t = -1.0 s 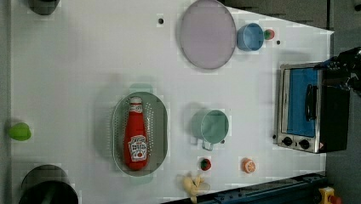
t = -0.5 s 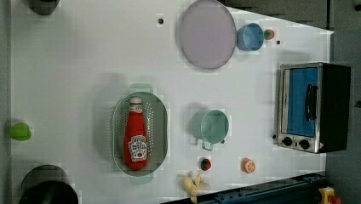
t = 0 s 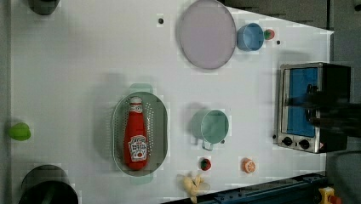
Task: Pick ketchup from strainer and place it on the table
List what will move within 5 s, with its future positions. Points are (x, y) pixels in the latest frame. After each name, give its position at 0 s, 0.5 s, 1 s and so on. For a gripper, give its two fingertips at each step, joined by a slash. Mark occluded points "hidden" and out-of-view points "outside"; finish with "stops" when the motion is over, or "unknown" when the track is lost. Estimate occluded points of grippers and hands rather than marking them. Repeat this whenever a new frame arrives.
red ketchup bottle: (136, 135) (136, 135) (136, 135) (136, 135) (136, 135) (138, 139) (140, 145) (152, 140) (193, 108) (246, 85) (276, 80)
black robot gripper: (287, 102)/(310, 121) (188, 126)/(208, 129) (156, 134)/(175, 137) (133, 136)/(155, 137) (125, 139)/(148, 139) (125, 143)/(149, 144) (126, 148)/(150, 149) (138, 142)/(162, 144) (179, 108)/(201, 111) (233, 85)/(252, 87) (263, 82)/(281, 82)

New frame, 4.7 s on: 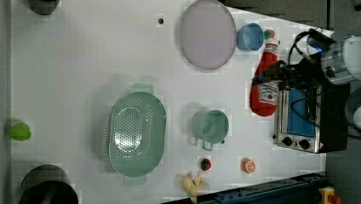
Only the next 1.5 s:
red ketchup bottle: (266, 80) (282, 81) (260, 93) (238, 105)
black robot gripper: (253, 81)/(271, 82) (270, 83)/(288, 82) (256, 91)/(273, 93) (241, 99)/(258, 104)

